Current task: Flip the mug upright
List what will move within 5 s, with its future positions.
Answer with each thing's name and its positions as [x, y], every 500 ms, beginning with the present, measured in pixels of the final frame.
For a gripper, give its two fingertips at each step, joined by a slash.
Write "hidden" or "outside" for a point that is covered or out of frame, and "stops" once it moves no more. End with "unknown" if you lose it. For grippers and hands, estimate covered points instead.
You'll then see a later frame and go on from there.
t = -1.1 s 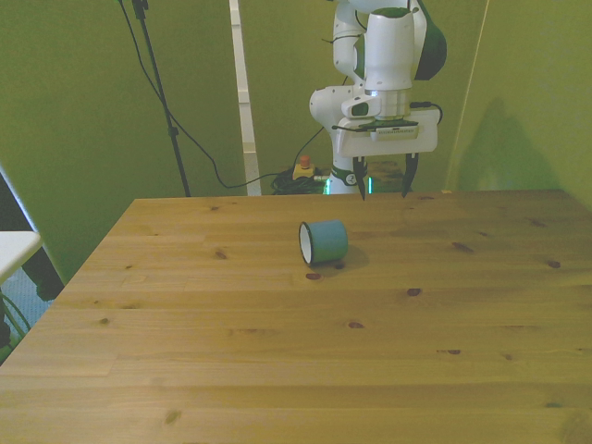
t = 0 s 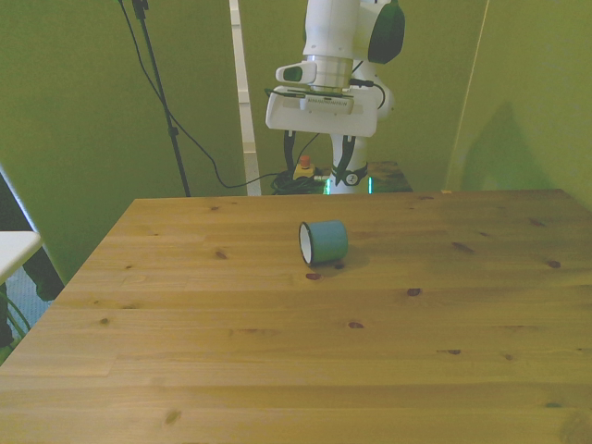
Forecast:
teal enamel mug: [323, 243] [323, 243] [323, 243] [323, 243] [323, 243] [323, 243] [323, 243] [323, 243] [323, 243] [328, 243] [334, 232]
gripper: [292, 180]/[333, 183] [275, 217]/[316, 207] [287, 224]/[322, 203] [293, 240]/[321, 211] [312, 245]/[335, 212] [315, 235]/[333, 200] [325, 237]/[337, 200] [329, 238]/[338, 200] [334, 237]/[339, 212] [342, 228]/[343, 222] [349, 215]/[349, 215]

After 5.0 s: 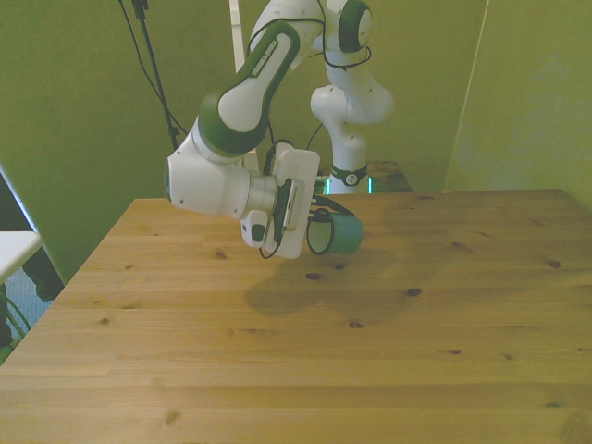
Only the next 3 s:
teal enamel mug: [334, 232] [347, 235] [361, 239] [371, 241] [369, 242] stops
gripper: [349, 215]/[349, 215] [378, 208]/[378, 208] [393, 229]/[393, 229] [388, 234]/[388, 234] [387, 235]/[387, 235] [377, 240]/[391, 234] [375, 224]/[400, 213]

